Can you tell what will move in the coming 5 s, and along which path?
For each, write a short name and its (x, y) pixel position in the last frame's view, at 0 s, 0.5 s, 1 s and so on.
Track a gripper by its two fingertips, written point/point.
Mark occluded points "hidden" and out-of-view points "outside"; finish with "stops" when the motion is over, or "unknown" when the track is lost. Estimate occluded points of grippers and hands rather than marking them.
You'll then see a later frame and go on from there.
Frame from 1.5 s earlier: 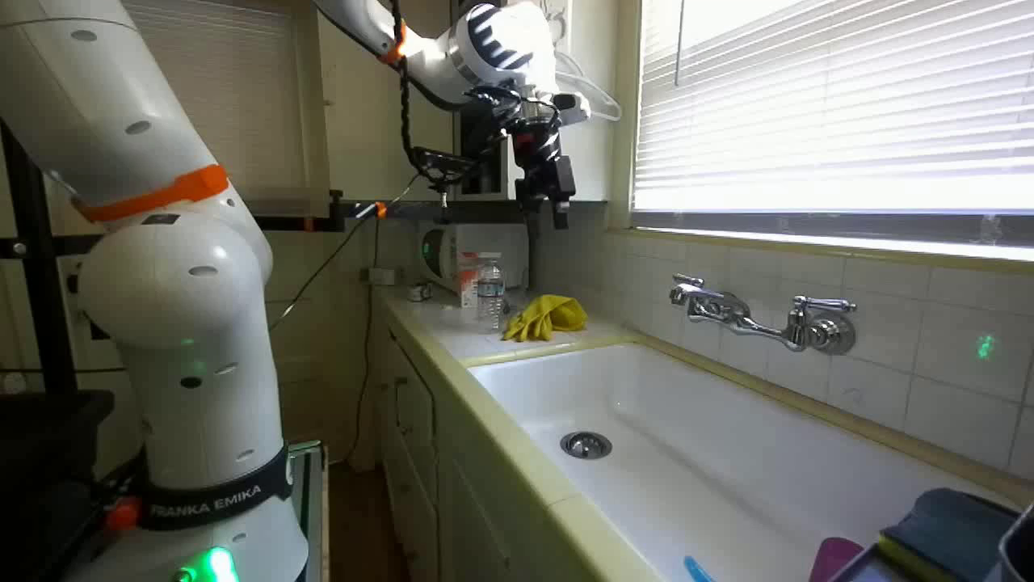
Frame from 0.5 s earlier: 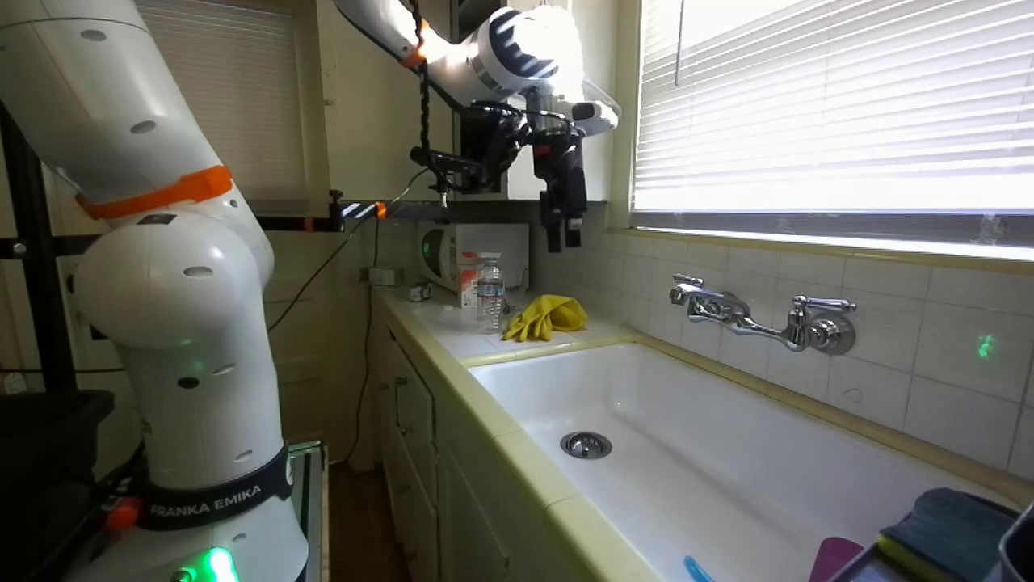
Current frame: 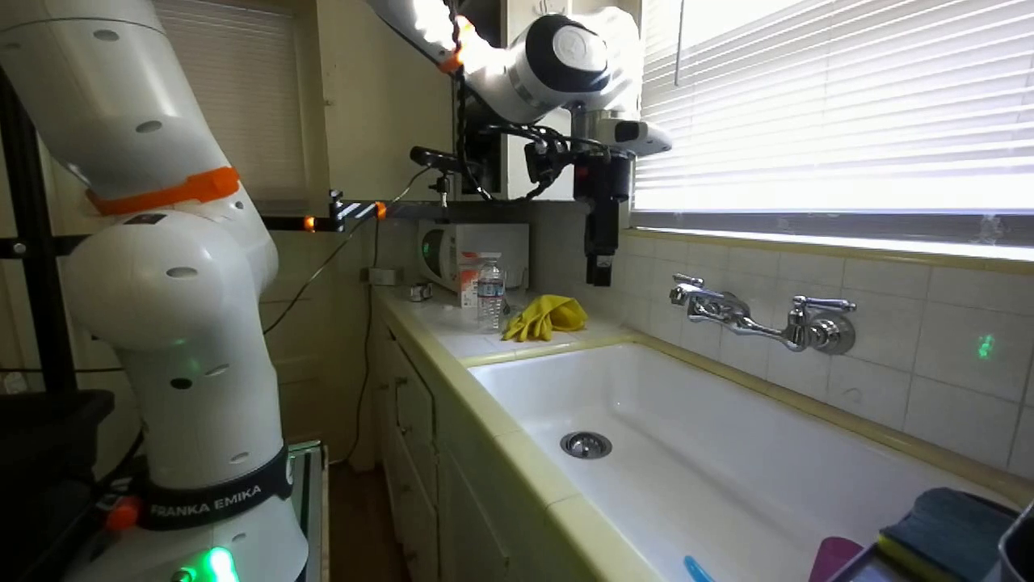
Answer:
gripper: (603, 287)/(594, 285) (605, 287)/(596, 285) (612, 308)/(615, 305) (643, 352)/(651, 342) (659, 374)/(668, 361) (677, 389)/(691, 372) (704, 424)/(721, 400) (727, 424)/(751, 400) (809, 414)/(856, 385) (906, 422)/(981, 390) (896, 422)/(966, 404)

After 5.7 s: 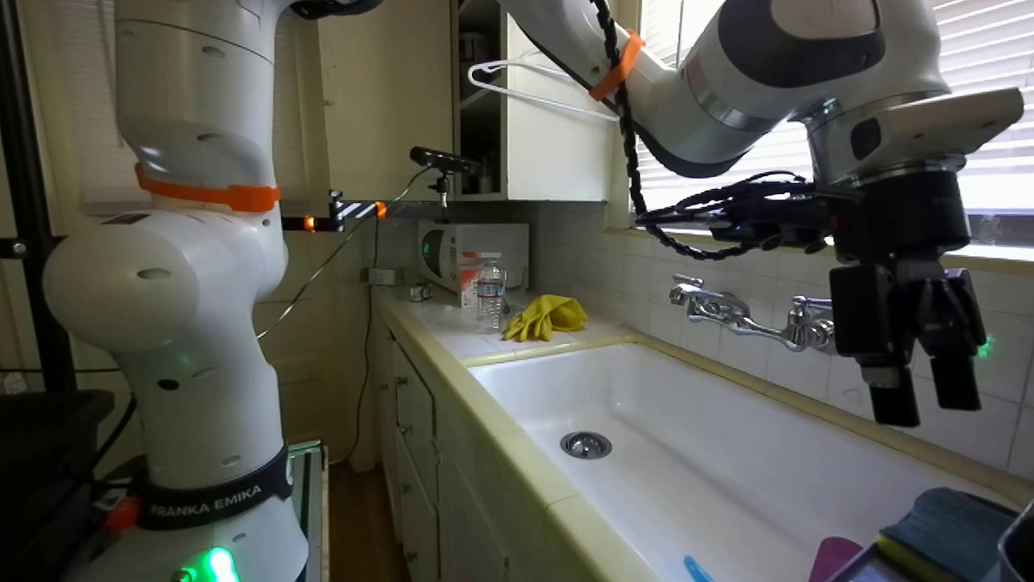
gripper: (907, 426)/(962, 411) (960, 422)/(1002, 407) outside outside outside outside outside outside outside outside outside

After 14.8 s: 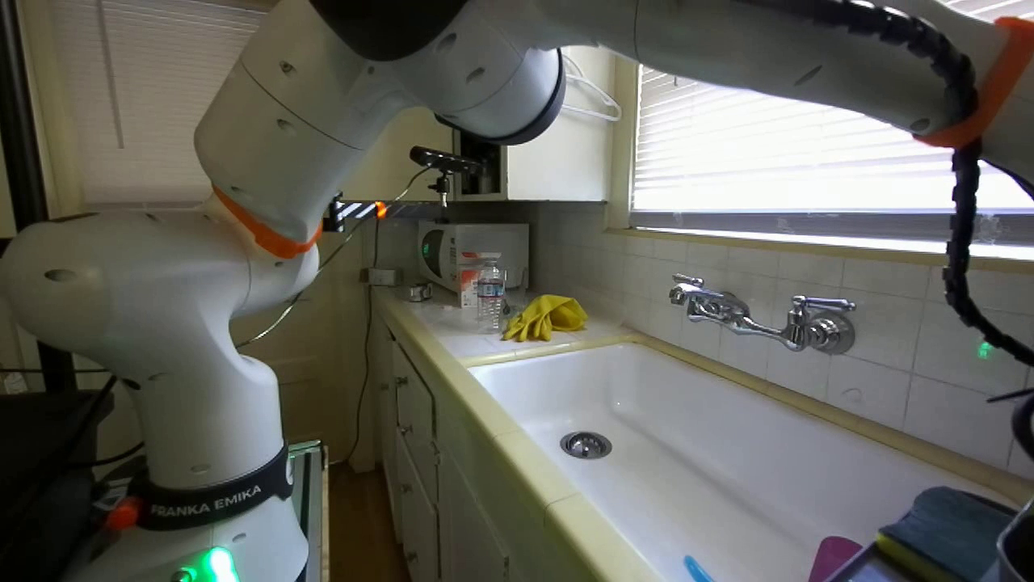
green plastic cup: hidden hidden hidden hidden hidden hidden hidden hidden hidden (1000, 330) (936, 325)
gripper: outside outside outside outside outside outside outside outside outside outside/(1027, 297) (1001, 304)/(932, 302)

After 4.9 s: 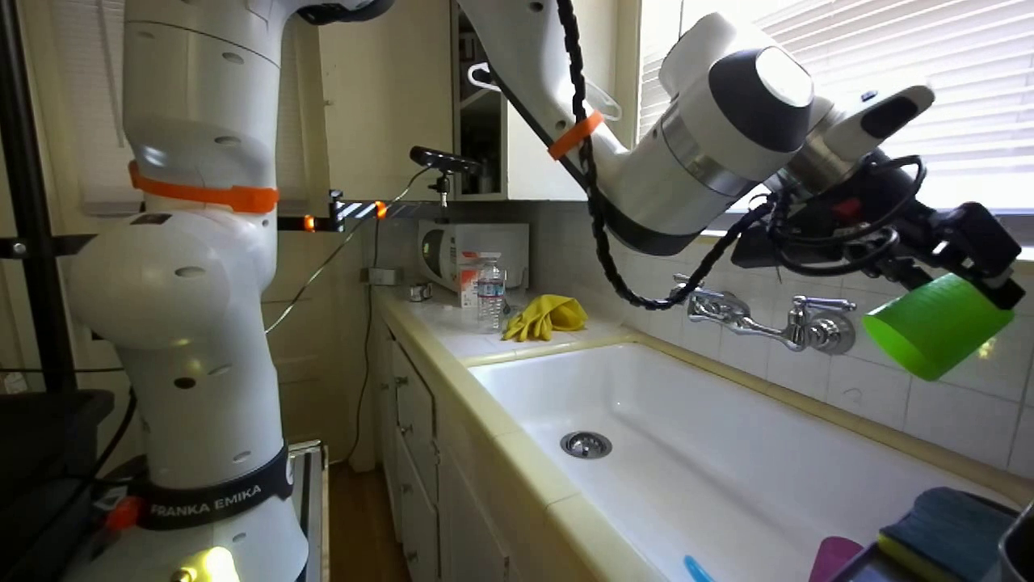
green plastic cup: (937, 325) (931, 328) (935, 333) (909, 346) (874, 377) (866, 399) (869, 417) (868, 434) (867, 451) (865, 469) (869, 489)
gripper: (1011, 300)/(939, 299) (1001, 304)/(931, 302) (1004, 309)/(934, 306) (972, 328)/(908, 319) (926, 364)/(871, 351) (917, 387)/(866, 372) (919, 406)/(870, 388) (922, 407)/(873, 390) (921, 442)/(876, 418) (903, 466)/(864, 440) (920, 483)/(883, 456)

